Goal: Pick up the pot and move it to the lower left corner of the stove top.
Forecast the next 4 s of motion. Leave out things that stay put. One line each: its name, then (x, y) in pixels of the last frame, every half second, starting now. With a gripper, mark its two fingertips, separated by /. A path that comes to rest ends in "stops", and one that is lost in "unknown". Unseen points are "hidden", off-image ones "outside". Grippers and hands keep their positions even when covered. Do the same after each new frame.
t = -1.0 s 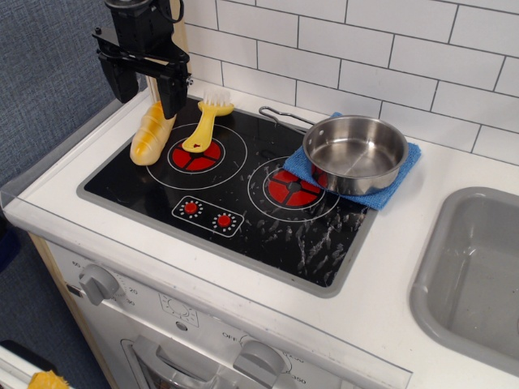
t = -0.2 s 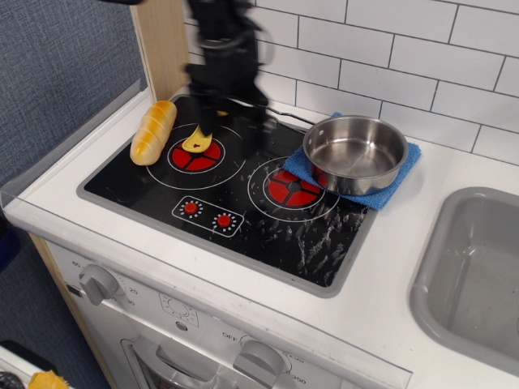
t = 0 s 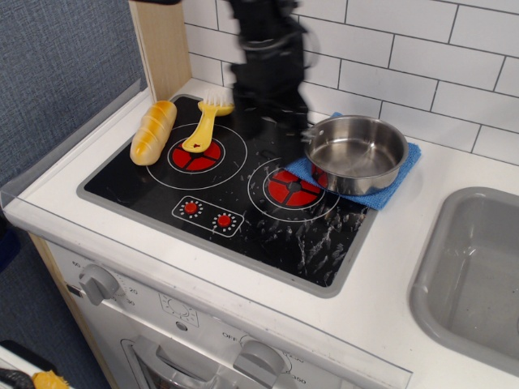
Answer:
silver pot with wire handle: (354, 154) (354, 154) (354, 154) (335, 149) (298, 157) (239, 117) (162, 153) (147, 169) (143, 180)
black robot gripper: (249, 136)/(293, 154) (324, 151)/(356, 180) (333, 164)/(358, 193) (329, 176)/(341, 193) (306, 179)/(315, 193) (242, 120)/(250, 133) (157, 162)/(163, 176) (142, 183)/(149, 197) (128, 195)/(144, 218)

